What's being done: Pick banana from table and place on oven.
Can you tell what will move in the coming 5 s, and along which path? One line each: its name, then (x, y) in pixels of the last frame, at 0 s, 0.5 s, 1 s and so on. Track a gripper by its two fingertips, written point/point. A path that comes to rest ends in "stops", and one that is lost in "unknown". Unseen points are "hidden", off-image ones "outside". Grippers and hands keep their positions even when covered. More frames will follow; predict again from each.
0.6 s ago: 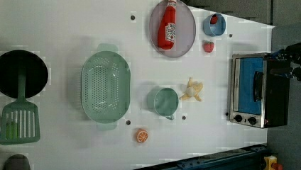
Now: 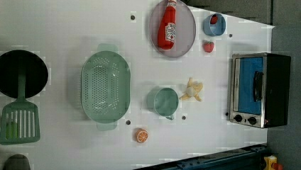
peeled toy banana: (192, 90) (192, 90) (192, 90) (192, 91) (193, 92) (197, 86) (220, 80) (254, 83) (274, 91) (284, 92) (286, 87)
black robot gripper: outside outside (207, 85)/(219, 101) (198, 88)/(210, 101) (187, 91)/(197, 101) (193, 85)/(198, 92) (214, 79)/(219, 87) (248, 81)/(254, 91) (268, 89)/(275, 98) (278, 90)/(286, 99) (280, 86)/(287, 93)

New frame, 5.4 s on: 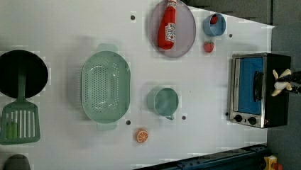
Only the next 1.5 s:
peeled toy banana: (282, 83) (275, 80) stops
black robot gripper: (276, 80)/(285, 90) (284, 79)/(290, 94) outside outside

